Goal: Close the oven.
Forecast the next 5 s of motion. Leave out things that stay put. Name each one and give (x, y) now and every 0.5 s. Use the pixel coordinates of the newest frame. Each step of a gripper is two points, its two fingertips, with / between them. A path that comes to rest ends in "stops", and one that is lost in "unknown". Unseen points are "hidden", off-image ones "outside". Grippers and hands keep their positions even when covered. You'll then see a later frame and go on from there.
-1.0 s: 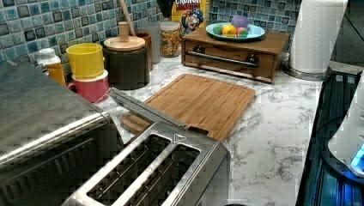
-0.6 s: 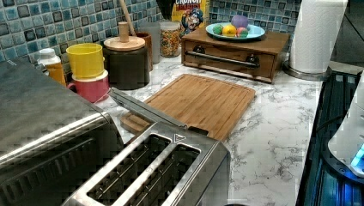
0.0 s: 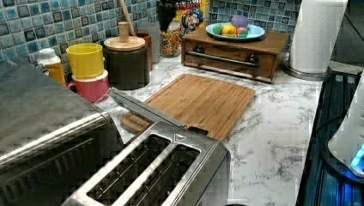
glass oven door with metal handle: (125, 125) (125, 125) (125, 125) (125, 125) (125, 125) (125, 124) (125, 125) (124, 122) (123, 120) (121, 117) (113, 112)
black robot gripper: (163, 31)/(166, 32) (175, 55)/(179, 56) (168, 84)/(172, 85) (165, 105)/(169, 107) (150, 110)/(154, 112) (148, 113)/(152, 115) (149, 113)/(152, 116) (143, 107)/(147, 109) (140, 102)/(144, 104) (136, 95)/(139, 98) (123, 86)/(127, 88)

